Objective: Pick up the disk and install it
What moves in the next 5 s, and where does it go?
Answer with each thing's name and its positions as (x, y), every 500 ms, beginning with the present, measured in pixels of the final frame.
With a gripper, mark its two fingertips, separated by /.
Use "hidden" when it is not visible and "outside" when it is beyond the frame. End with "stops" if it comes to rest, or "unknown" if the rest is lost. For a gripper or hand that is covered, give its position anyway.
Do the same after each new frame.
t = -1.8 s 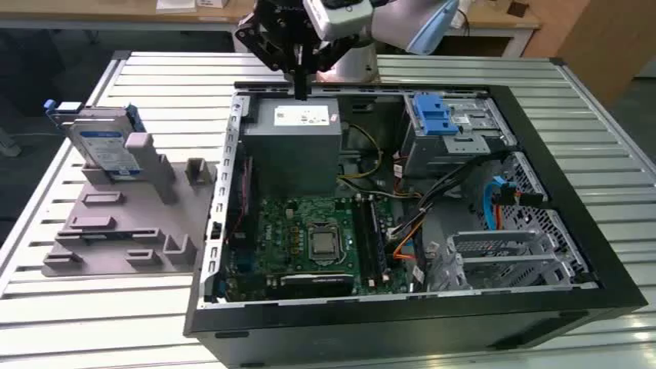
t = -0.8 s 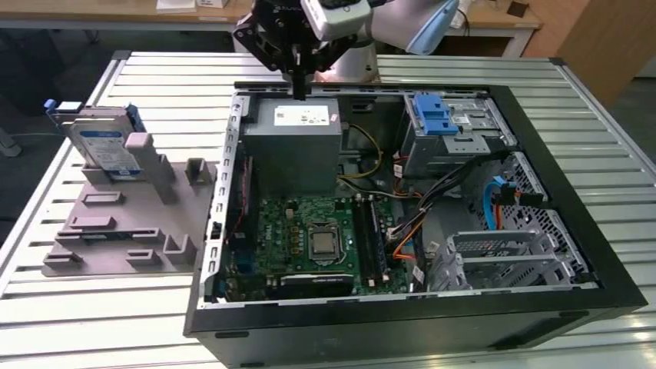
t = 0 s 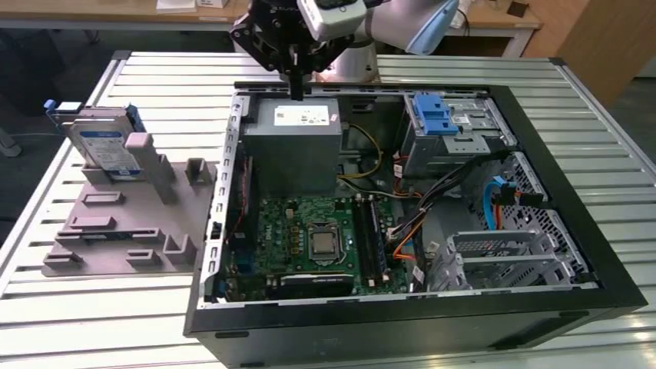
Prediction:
gripper: (300, 96)/(300, 96) (299, 96)/(299, 96) (297, 96)/(297, 96) (296, 97)/(296, 97) (294, 97)/(294, 97) (293, 97)/(292, 97) (291, 97)/(291, 97) (290, 98)/(290, 98) (289, 98)/(288, 98) (288, 98)/(288, 98) (283, 102)/(282, 102)

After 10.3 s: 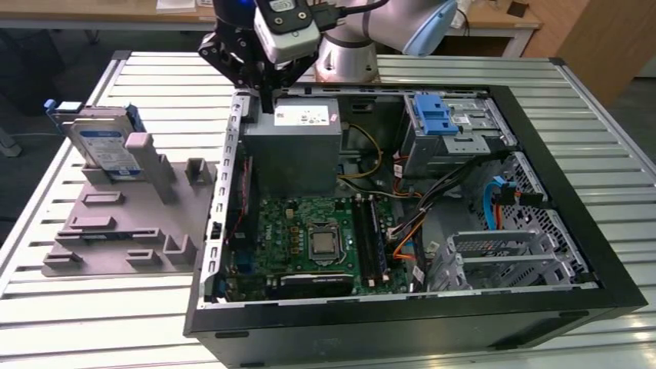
gripper: (272, 109)/(271, 109) (271, 110)/(270, 110) (269, 110)/(269, 110) (268, 110)/(267, 110) (266, 111)/(266, 111) (265, 111)/(264, 111) (263, 112)/(263, 112) (262, 112)/(262, 112) stops

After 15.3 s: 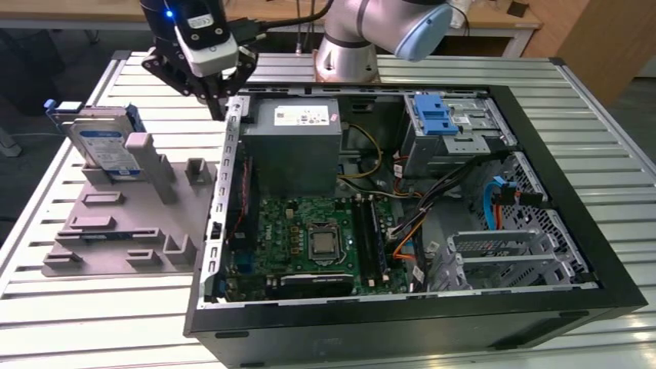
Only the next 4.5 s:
gripper: (224, 116)/(223, 116) (220, 114)/(220, 114) (213, 114)/(213, 114) (210, 114)/(210, 114) (208, 114)/(208, 114) (207, 115)/(206, 115) (205, 115)/(205, 115) stops

